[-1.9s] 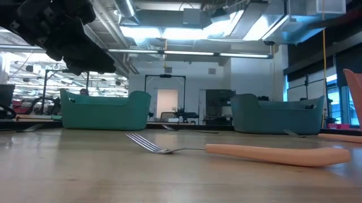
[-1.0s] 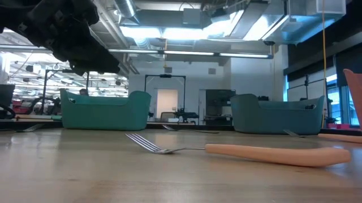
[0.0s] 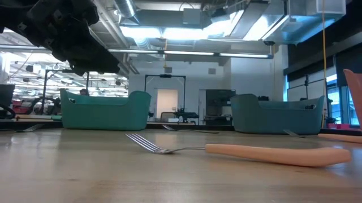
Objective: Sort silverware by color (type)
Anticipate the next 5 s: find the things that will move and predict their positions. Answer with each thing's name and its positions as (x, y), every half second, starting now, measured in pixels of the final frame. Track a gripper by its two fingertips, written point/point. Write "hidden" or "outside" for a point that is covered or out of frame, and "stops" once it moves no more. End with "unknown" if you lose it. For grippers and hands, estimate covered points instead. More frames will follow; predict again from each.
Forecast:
orange-handled fork: (240, 151) (240, 151) (240, 151) (240, 151) (236, 148) (218, 92) (192, 46) (165, 31) (146, 22) (139, 25) (133, 26)
robot's left gripper: (120, 70)/(118, 64) (119, 70)/(117, 64) (118, 70)/(116, 64) (118, 70)/(116, 64) (118, 70)/(116, 64) (117, 68)/(114, 61) (126, 43)/(122, 33) (133, 9)/outside (136, 9)/outside (135, 4)/(135, 3) (132, 1)/(132, 0)
robot's right gripper: outside (266, 24)/(265, 40) (231, 114)/(232, 114) (236, 158)/(236, 150) (239, 156)/(239, 155) (217, 92)/(218, 92) (186, 33)/(188, 33) (157, 26)/(159, 26) (141, 20)/(144, 21) (136, 22)/(139, 23) outside/(155, 4)

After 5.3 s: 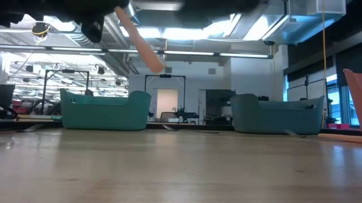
orange-handled fork: (128, 26) (125, 58) (122, 56) (114, 68) (104, 77) (101, 82) (101, 88) (104, 102) hidden hidden hidden
robot's left gripper: outside (138, 44)/(138, 44) (133, 51)/(133, 51) (123, 69)/(123, 69) (111, 78)/(111, 78) (107, 83)/(107, 83) (107, 84)/(107, 84) (107, 105)/(107, 105) (105, 102)/(105, 104) (99, 70)/(101, 70) (71, 52)/(71, 48)
robot's right gripper: (177, 18)/(182, 23) (190, 109)/(194, 108) (183, 111)/(185, 110) stops

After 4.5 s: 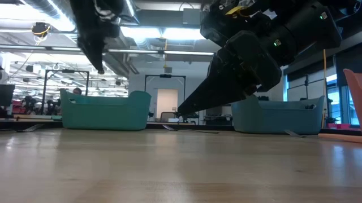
robot's left gripper: (99, 70)/(101, 70) (71, 52)/(71, 48) (12, 23)/(3, 13) outside outside outside outside outside outside outside outside
robot's right gripper: (181, 110)/(183, 109) (181, 110)/(183, 109) (182, 111)/(183, 110) (182, 111)/(184, 110) (185, 116)/(187, 116) (196, 116)/(195, 115) stops

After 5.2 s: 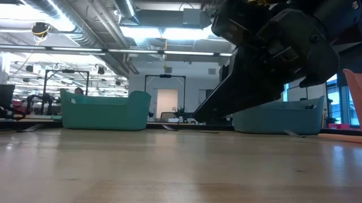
silver metal fork: hidden hidden hidden hidden (70, 63) (79, 46) (89, 31) (93, 33) (95, 36) (125, 62) (135, 69)
robot's left gripper: outside outside outside outside outside (71, 7)/(71, 6) (108, 13)/(109, 13) (115, 16)/(115, 16) (114, 20)/(115, 19) (89, 16)/(85, 10) (79, 45)/(74, 44)
robot's right gripper: (197, 117)/(196, 117) (197, 117)/(196, 117) (197, 117)/(196, 117) (197, 117)/(196, 117) (183, 96)/(182, 104) outside/(149, 25) outside outside outside (143, 17)/(144, 17) (148, 30)/(148, 30)

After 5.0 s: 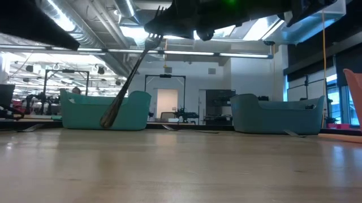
silver metal fork: (135, 69) (137, 72) (152, 74) (166, 77) (187, 72) (227, 53) (243, 59) (256, 64) (269, 65) (278, 64) (275, 64)
robot's left gripper: (79, 45)/(74, 44) (69, 75)/(65, 77) (82, 97)/(81, 100) (95, 98)/(90, 95) (101, 70)/(92, 63) (108, 74)/(101, 68) (123, 80)/(120, 75) (137, 84)/(137, 82) (147, 91)/(146, 91) (151, 84)/(151, 83) (157, 78)/(157, 79)
robot's right gripper: (148, 30)/(148, 30) (151, 33)/(151, 33) (150, 45)/(150, 45) (155, 51)/(155, 51) (190, 37)/(190, 37) (224, 19)/(224, 19) (237, 37)/(237, 37) (249, 40)/(249, 40) (261, 38)/(261, 38) (275, 40)/(275, 40) (275, 38)/(275, 38)

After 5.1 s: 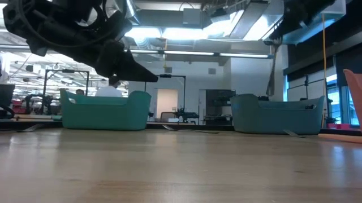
robot's left gripper: (157, 79)/(158, 80) (154, 78)/(153, 77) (136, 69)/(132, 64) (133, 68)/(128, 62) (130, 75)/(125, 68) (104, 84)/(104, 79) (43, 107)/(49, 107) (20, 120)/(26, 122) (6, 128)/(11, 134) (6, 127)/(11, 132) (1, 131)/(2, 134)
robot's right gripper: (271, 38)/(271, 38) outside outside outside outside (289, 7)/(284, 14) (244, 54)/(241, 58) (232, 63)/(230, 66) (224, 71)/(222, 72) (225, 71)/(222, 72) (227, 73)/(223, 74)

